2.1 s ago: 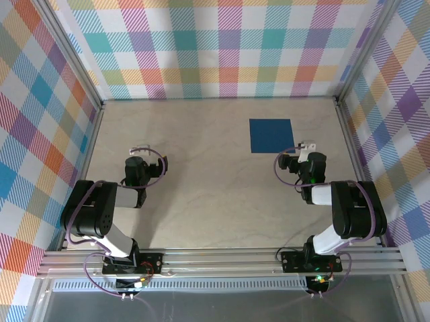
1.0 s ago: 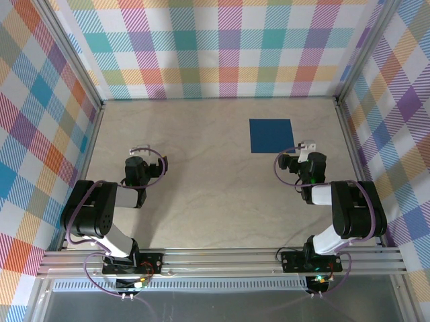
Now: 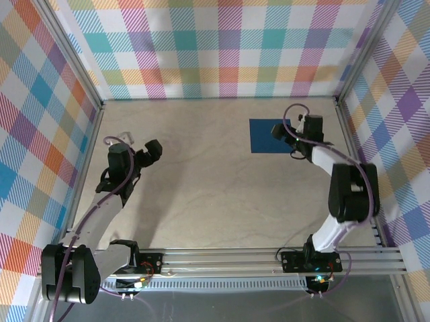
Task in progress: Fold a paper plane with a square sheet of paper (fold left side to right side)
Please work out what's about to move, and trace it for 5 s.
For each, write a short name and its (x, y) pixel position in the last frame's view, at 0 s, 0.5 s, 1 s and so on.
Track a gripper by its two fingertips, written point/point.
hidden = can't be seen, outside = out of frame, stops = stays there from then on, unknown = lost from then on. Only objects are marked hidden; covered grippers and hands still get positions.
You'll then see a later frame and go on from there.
blue square paper sheet: (271, 135) (270, 134) (248, 161) (237, 177) (236, 181) (236, 181) (236, 181) (235, 181) (233, 181) (231, 178) (228, 171)
robot's left gripper: (135, 153)/(155, 143) (150, 171)/(166, 159) (151, 172)/(167, 159) (153, 174)/(169, 162) (162, 174)/(177, 163) (198, 174)/(212, 168) (219, 179)/(231, 175) (219, 183)/(231, 178) (219, 182)/(231, 178) (207, 175)/(220, 169) (189, 160)/(199, 157)
robot's right gripper: (276, 132)/(294, 139) (257, 126)/(274, 135) (234, 148)/(252, 156) (222, 172)/(240, 182) (224, 165)/(244, 173) (245, 160)/(266, 162) (239, 162)/(259, 161) (238, 165)/(256, 163) (237, 174)/(249, 172) (239, 171)/(244, 172) (237, 159)/(240, 159)

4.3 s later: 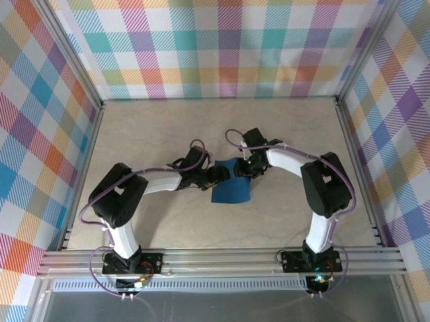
blue square paper sheet: (232, 180) (229, 174) (226, 167) (223, 161) (225, 161) (225, 166) (224, 176) (225, 181) (229, 179) stops
robot's left gripper: (216, 182)/(229, 177) (187, 163)/(200, 158) (197, 154)/(203, 154) (208, 157)/(210, 159) (209, 158)/(209, 158) (209, 173)/(210, 173) (207, 177)/(209, 177) (208, 180)/(213, 179) (222, 173)/(231, 172) (227, 177)/(234, 176) (227, 176)/(230, 176)
robot's right gripper: (238, 175)/(244, 175) (240, 161)/(244, 161) (226, 159)/(228, 158) (225, 152)/(227, 152) (229, 153)/(236, 152) (239, 163)/(251, 165) (239, 178)/(242, 179) (241, 183)/(241, 183) stops

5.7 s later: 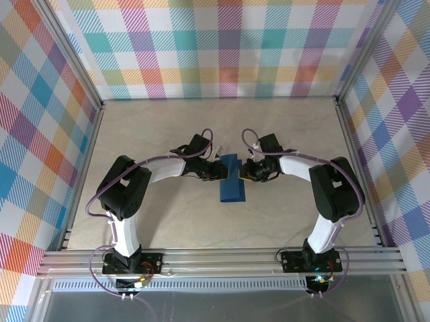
robot's left gripper: (226, 177)/(228, 177) (226, 177)/(228, 177) (226, 177)/(228, 177) (221, 177)/(228, 176) (216, 177)/(226, 177) (218, 179)/(226, 178) stops
robot's right gripper: (241, 177)/(243, 177) (240, 171)/(247, 174) (233, 175)/(238, 178) (235, 177)/(236, 177) (237, 178)/(238, 179) (237, 178)/(239, 179) (246, 168)/(254, 171) (253, 169)/(262, 171) stops

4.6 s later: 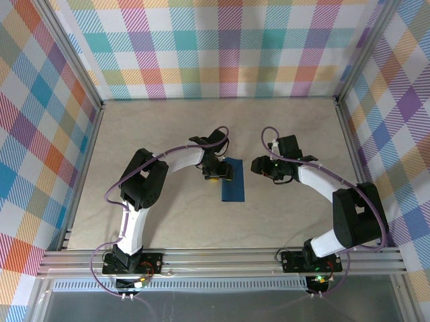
robot's left gripper: (218, 180)/(230, 180) (218, 180)/(230, 181) (218, 181)/(230, 181) (218, 181)/(230, 181) (218, 181)/(230, 181) (218, 181)/(230, 181) (218, 179)/(230, 180) (221, 173)/(231, 174) (229, 177)/(230, 177) (224, 180)/(225, 180) (222, 176)/(222, 175)
robot's right gripper: (253, 169)/(262, 172) (253, 170)/(262, 172) (253, 170)/(262, 173) (253, 170)/(262, 173) (250, 172)/(257, 174) (240, 178)/(240, 178) (240, 182)/(240, 182) stops

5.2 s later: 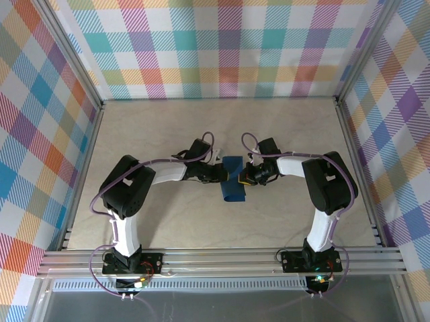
robot's left gripper: (228, 179)/(228, 179) (229, 182)/(230, 182) (230, 183)/(230, 183) (230, 183)/(230, 183) (230, 183)/(230, 183) (227, 191)/(227, 191) (225, 200)/(226, 200) (225, 189)/(225, 189) (228, 184)/(228, 184) stops
robot's right gripper: (241, 182)/(241, 182) (241, 182)/(241, 182) (239, 179)/(239, 179) (230, 167)/(230, 167) (231, 172)/(231, 172) (232, 171)/(232, 172) (232, 172)/(232, 172) (232, 172)/(232, 172) (232, 172)/(232, 172) (232, 163)/(233, 163) (232, 183)/(233, 183)

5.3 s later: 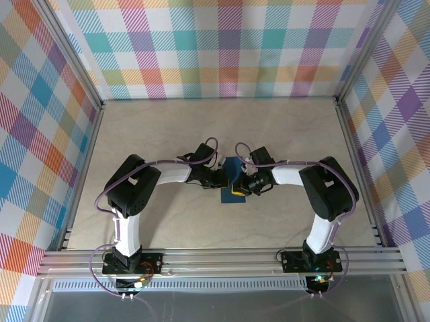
robot's left gripper: (227, 186)/(228, 185) (230, 178)/(231, 178) (229, 179)/(229, 179) (227, 178)/(227, 178) (222, 165)/(222, 165) (221, 158)/(221, 158) (214, 152)/(215, 152) (219, 163)/(220, 163) (224, 172)/(224, 172) stops
robot's right gripper: (233, 192)/(234, 192) (234, 193)/(234, 193) (234, 193)/(235, 193) (235, 193)/(235, 193) (235, 192)/(235, 192) (234, 190)/(234, 190) (233, 190)/(234, 190) (233, 190)/(233, 190) (233, 189)/(233, 189) (236, 186)/(240, 187) (243, 192)/(251, 195)

